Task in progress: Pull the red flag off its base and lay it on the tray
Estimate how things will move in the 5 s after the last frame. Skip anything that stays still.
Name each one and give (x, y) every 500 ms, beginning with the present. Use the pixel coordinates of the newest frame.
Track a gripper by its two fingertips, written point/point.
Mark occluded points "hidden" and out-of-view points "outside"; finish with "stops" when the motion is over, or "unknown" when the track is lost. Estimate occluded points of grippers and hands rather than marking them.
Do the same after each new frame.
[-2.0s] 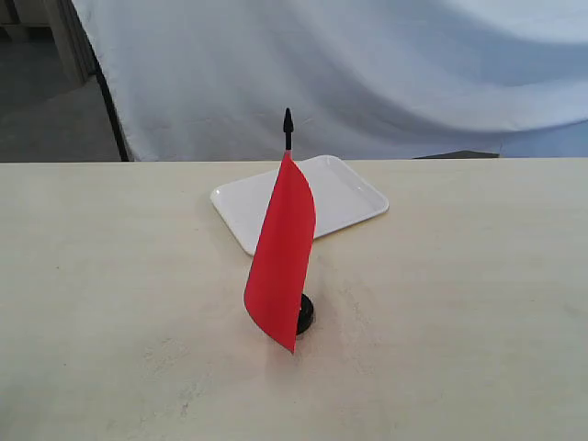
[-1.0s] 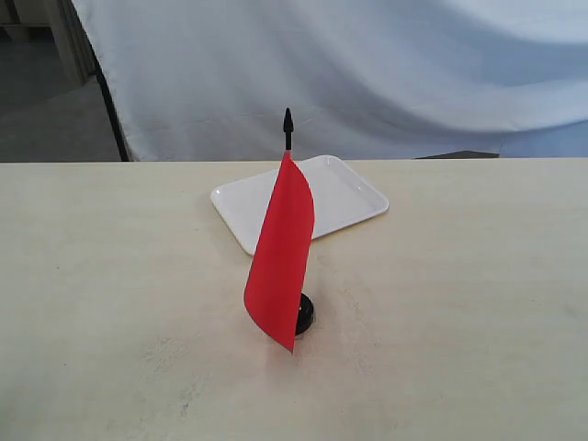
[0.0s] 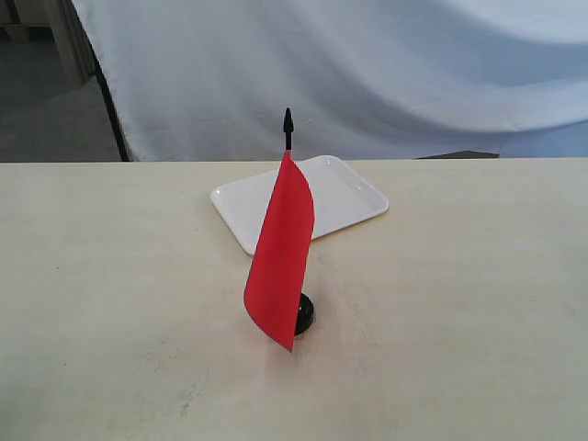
red flag on pole: (281, 244) (281, 244) (281, 244) (278, 242) (274, 237) (270, 235) (264, 232) (264, 224) (271, 210) (280, 177) (296, 168)
robot's right gripper: outside (507, 232)/(507, 232) (326, 282)/(333, 277) (296, 296)/(339, 266) (278, 274)/(315, 245) (266, 291)/(302, 259) (261, 290)/(297, 258) (278, 275)/(283, 271) (281, 271)/(284, 268) (296, 229)/(300, 227) (342, 162)/(345, 160)

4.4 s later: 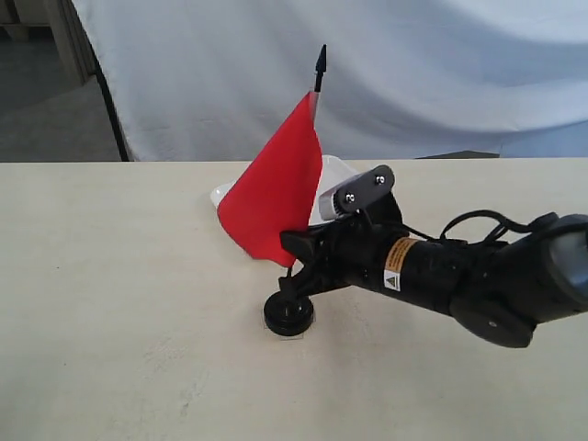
red flag on pole: (277, 179) (293, 170) (309, 160) (312, 166) (305, 181) (299, 197) (296, 203) stops
robot's right gripper: (287, 237)/(291, 235) (339, 170)/(343, 168) (363, 158)/(364, 154) (355, 165)/(354, 161) (339, 178)/(338, 174) (341, 192)/(339, 166) (355, 186)/(356, 173) (389, 200)/(389, 200) (504, 212)/(504, 212) (576, 165)/(576, 165) outside

